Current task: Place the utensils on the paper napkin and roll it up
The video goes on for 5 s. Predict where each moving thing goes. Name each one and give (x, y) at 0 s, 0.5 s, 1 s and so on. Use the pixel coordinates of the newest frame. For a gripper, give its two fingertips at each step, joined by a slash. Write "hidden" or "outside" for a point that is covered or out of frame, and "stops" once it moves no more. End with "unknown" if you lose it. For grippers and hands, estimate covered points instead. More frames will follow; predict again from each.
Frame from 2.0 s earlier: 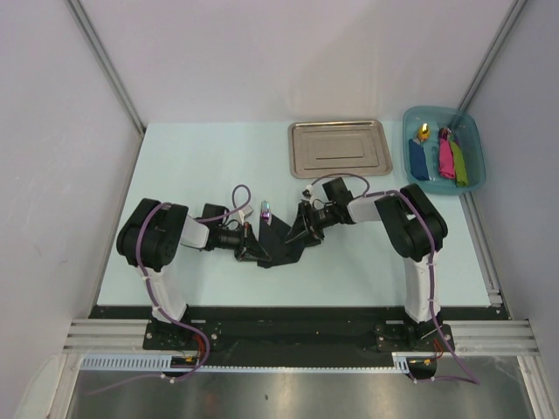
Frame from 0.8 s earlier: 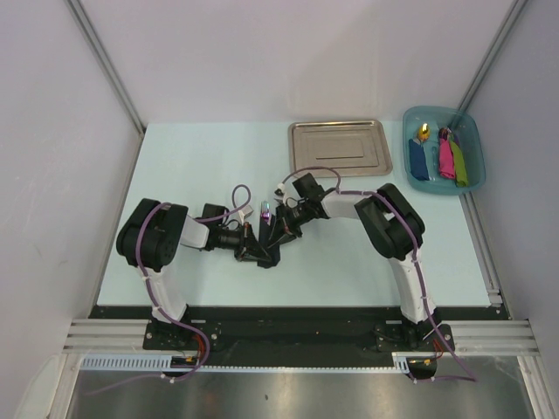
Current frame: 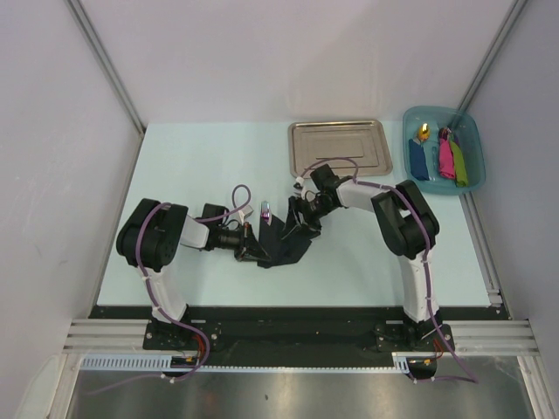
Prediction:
black paper napkin: (282, 242) (276, 242) (271, 242) stops
robot's left gripper: (270, 259)/(270, 259) (270, 259)/(270, 259) (270, 259)/(270, 259) (267, 255)/(267, 255) (264, 239)/(264, 239) (267, 236)/(267, 236) (266, 237)/(266, 237) (266, 237)/(266, 237) (266, 237)/(266, 237) (263, 232)/(263, 232) (239, 229)/(246, 223)
robot's right gripper: (282, 238)/(294, 243) (281, 243)/(282, 244) (270, 244)/(270, 244) (271, 246)/(271, 246) (271, 246)/(271, 246) (271, 246)/(271, 246) (265, 242)/(265, 242) (260, 244)/(261, 245) (257, 243)/(262, 247) (254, 239)/(263, 247) (249, 234)/(263, 247)

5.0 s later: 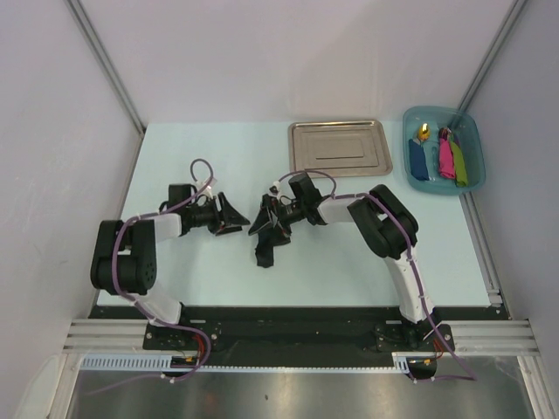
robot's left gripper: (242, 228)/(249, 222) (218, 223)/(229, 225) (257, 237)/(262, 256) (269, 243)/(271, 255) (264, 247)/(264, 248) (258, 254)/(258, 254) (249, 252)/(251, 256) (247, 245)/(252, 246) (247, 241)/(252, 243) (268, 249)/(269, 251) (263, 244)/(263, 245)

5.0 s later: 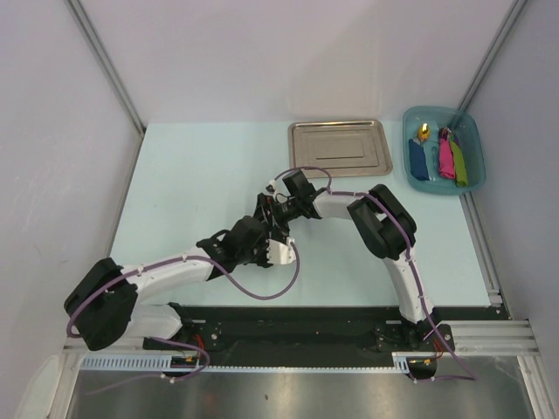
robot's left gripper: (263, 244)/(263, 245) (253, 251)/(253, 252) (254, 252)/(254, 252) (254, 252)/(254, 252) (246, 246)/(248, 252) (258, 236)/(261, 237) (254, 256)/(255, 255) (254, 256)/(254, 255) (252, 255)/(254, 253) (245, 221)/(254, 219) (255, 228)/(264, 227)
robot's right gripper: (247, 235)/(262, 247) (247, 235)/(262, 247) (251, 226)/(260, 235) (257, 232)/(259, 234) (258, 236)/(260, 238) (258, 238)/(259, 239) (258, 237)/(260, 238) (259, 241)/(262, 243) (259, 248)/(262, 249) stops

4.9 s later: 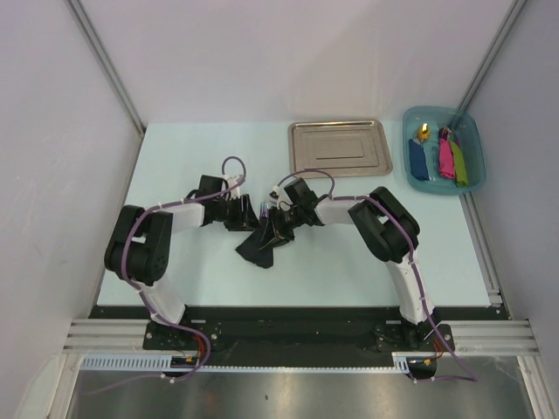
black paper napkin: (259, 244) (259, 244) (260, 244) (262, 243) (262, 233) (258, 209) (253, 200) (250, 207) (252, 208) (252, 207) (250, 204)
purple metallic fork: (265, 230) (265, 230) (265, 229) (268, 229) (270, 219) (269, 196) (265, 185) (263, 189) stops
metal table knife: (266, 231) (266, 231) (267, 231) (269, 230) (271, 218) (270, 192) (267, 180) stops
robot's left gripper: (254, 229)/(262, 227) (261, 227)/(267, 227) (265, 227)/(265, 227) (267, 224)/(267, 224) (271, 217)/(271, 217) (266, 189)/(266, 189) (260, 179)/(260, 179) (258, 187)/(258, 187) (261, 185)/(261, 185) (260, 182)/(260, 182) (259, 181)/(259, 181)
robot's right gripper: (260, 248)/(262, 249) (260, 248)/(262, 249) (260, 247)/(263, 248) (273, 228)/(281, 234) (282, 222)/(295, 228) (304, 190)/(317, 182) (283, 196)/(289, 171) (260, 207)/(263, 180) (256, 201)/(259, 183) (256, 193)/(257, 186) (255, 188)/(255, 188)

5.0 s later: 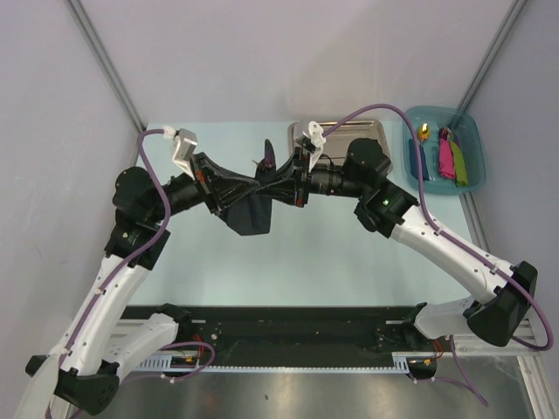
black paper napkin: (250, 204) (251, 203) (258, 190) (257, 191) (265, 183) (265, 185) (268, 187) (269, 186) (265, 183) stops
purple metallic fork: (264, 190) (266, 188) (271, 171) (272, 172) (277, 167) (273, 168) (270, 170) (272, 169) (276, 166) stops
metal table knife: (266, 184) (269, 180) (277, 166) (277, 168) (285, 164) (279, 166) (275, 169) (277, 168) (282, 164) stops
robot's left gripper: (259, 181)/(259, 181) (230, 161)/(241, 175) (235, 185)/(244, 198) (251, 196)/(252, 198) (211, 178)/(227, 191) (247, 183)/(265, 200) (259, 187)/(272, 203) (259, 196)/(270, 211) (249, 205)/(251, 208) (248, 200)/(248, 200) (251, 204)/(251, 204)
robot's right gripper: (255, 190)/(255, 187) (260, 183)/(260, 183) (266, 168)/(266, 168) (264, 173)/(264, 173) (278, 165)/(278, 165) (271, 166)/(271, 166) (265, 170)/(265, 170) (269, 167)/(269, 167) (272, 165)/(272, 165) stops

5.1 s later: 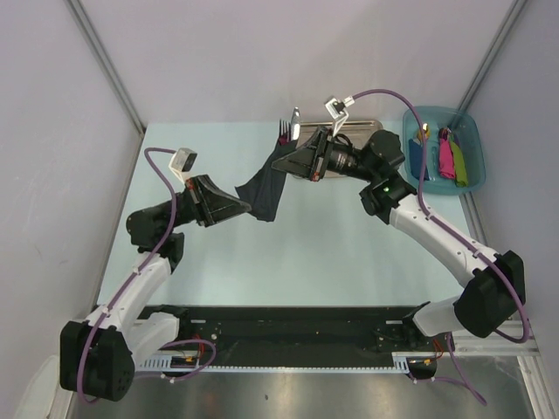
black paper napkin: (266, 182) (265, 179) (266, 179) (266, 180) (267, 180) (268, 184) (268, 189) (266, 189) (260, 181) (256, 171) (254, 167)
purple metallic fork: (277, 164) (277, 162) (275, 164) (269, 164) (267, 164) (266, 167) (265, 172) (262, 175) (256, 169) (251, 161) (248, 156)
metal table knife: (283, 161) (284, 160) (281, 161) (276, 162) (274, 162) (273, 165) (273, 170) (270, 170) (264, 162) (260, 152) (257, 148)
robot's left gripper: (251, 205)/(251, 205) (224, 187)/(226, 186) (232, 178)/(255, 197) (255, 192)/(270, 208) (270, 204)/(274, 211) (274, 206)/(276, 213) (277, 210)/(277, 215) (277, 215)/(277, 219) (272, 202)/(273, 206) (272, 192)/(273, 196) (272, 188)/(273, 192)
robot's right gripper: (272, 163)/(272, 163) (274, 161)/(274, 160) (270, 165)/(270, 165) (265, 162)/(265, 162) (262, 164)/(262, 164) (262, 168)/(262, 168) (261, 171)/(261, 171) (259, 175)/(259, 175) (258, 186)/(260, 172) (258, 184)/(259, 174) (255, 179)/(256, 176)

